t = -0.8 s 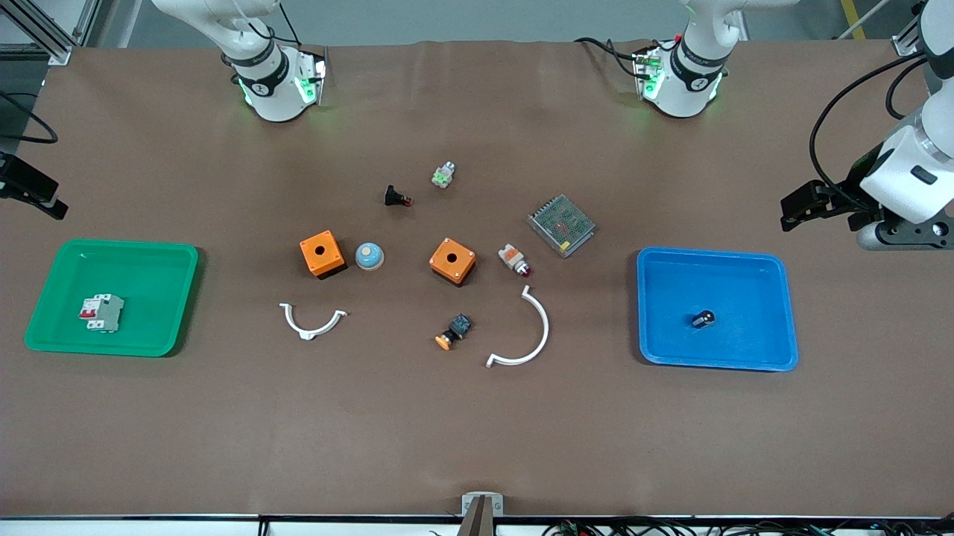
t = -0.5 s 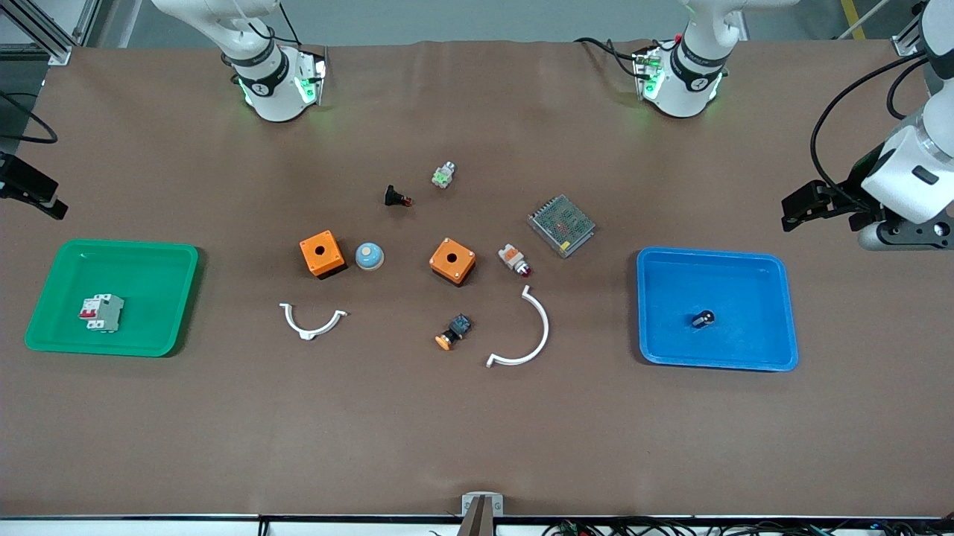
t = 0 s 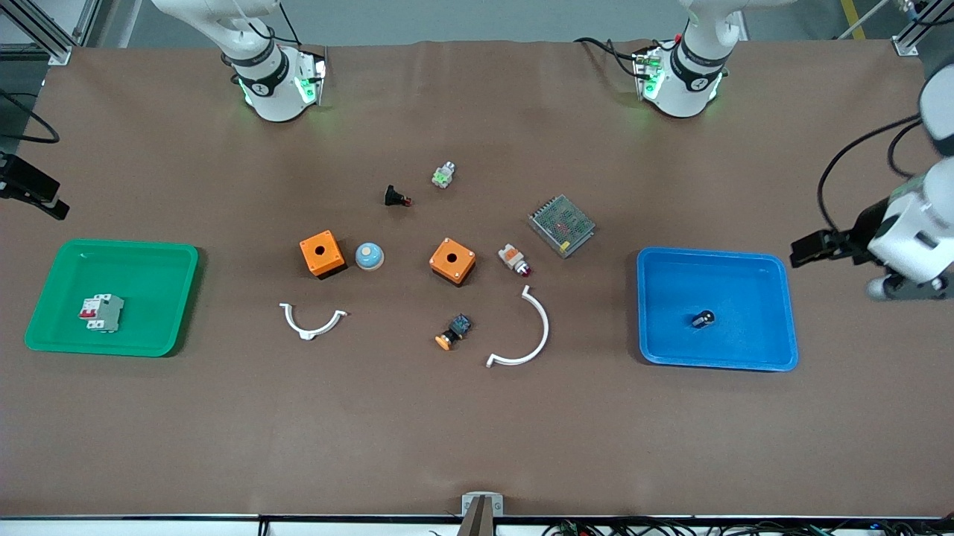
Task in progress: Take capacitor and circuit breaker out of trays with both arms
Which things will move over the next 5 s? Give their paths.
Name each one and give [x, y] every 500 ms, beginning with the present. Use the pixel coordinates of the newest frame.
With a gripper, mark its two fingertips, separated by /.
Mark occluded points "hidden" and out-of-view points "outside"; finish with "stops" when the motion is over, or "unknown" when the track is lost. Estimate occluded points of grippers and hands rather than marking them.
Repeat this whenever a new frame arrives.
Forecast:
small black capacitor: [702, 319] [702, 319] [702, 319] [701, 318] [675, 310] [648, 301] [619, 293] [538, 291] hidden hidden [516, 313]
white and red circuit breaker: [101, 313] [101, 313] [101, 313] [101, 313] [101, 313] [101, 313] [101, 313] [101, 313] [99, 312] [109, 285] [245, 254]
robot's left gripper: [796, 261]/[853, 258] [736, 307]/[781, 305] [707, 316]/[737, 315] [700, 317]/[727, 316] [700, 318]/[720, 318] [700, 322]/[714, 322] [618, 297]/[633, 295] [539, 294]/[554, 290] [510, 311]/[524, 306] [508, 318]/[533, 310] [560, 350]/[603, 337]
robot's right gripper: outside/[63, 214] outside/[63, 214] [13, 231]/[76, 233] [1, 271]/[56, 273] [7, 293]/[56, 291] [47, 306]/[91, 304] [65, 311]/[103, 309] [82, 311]/[101, 310] [86, 314]/[104, 313] [85, 284]/[105, 283] [235, 248]/[256, 252]

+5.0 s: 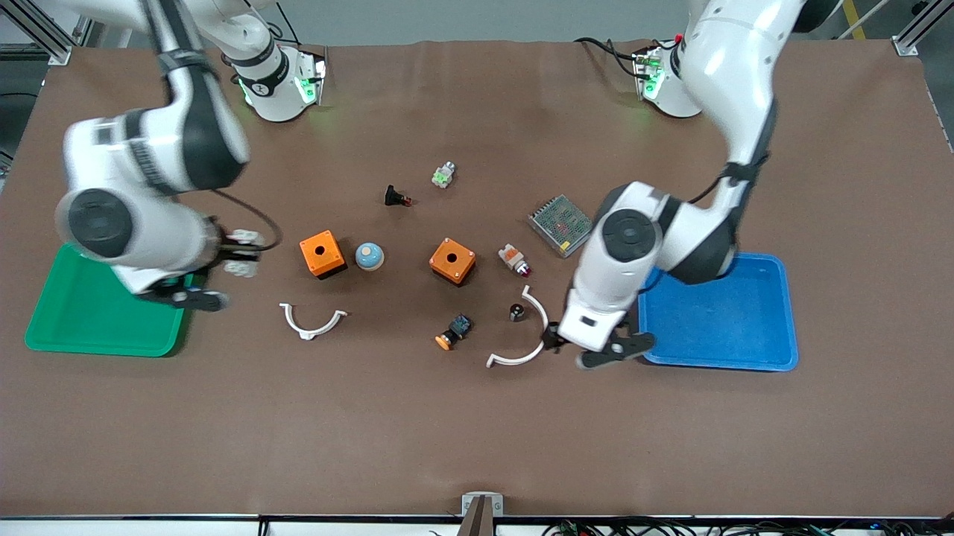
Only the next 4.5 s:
white and red circuit breaker: [241, 253] [342, 266] [386, 280] [388, 286] stops
robot's left gripper: [557, 349]/[600, 336] [685, 339]/[738, 326] [779, 283]/[840, 277] [817, 219]/[879, 217] [810, 197]/[872, 195] [799, 192]/[861, 191] [792, 189]/[855, 190] [792, 189]/[855, 190] [796, 189]/[859, 190] [804, 189]/[871, 190]
robot's right gripper: [230, 249]/[251, 252] [333, 259]/[352, 260] [379, 274]/[395, 275] [377, 278]/[394, 279] [377, 279]/[397, 281] [347, 247]/[390, 251] [213, 194]/[262, 196] [106, 206]/[158, 206] [37, 194]/[101, 195] [37, 196]/[102, 196]

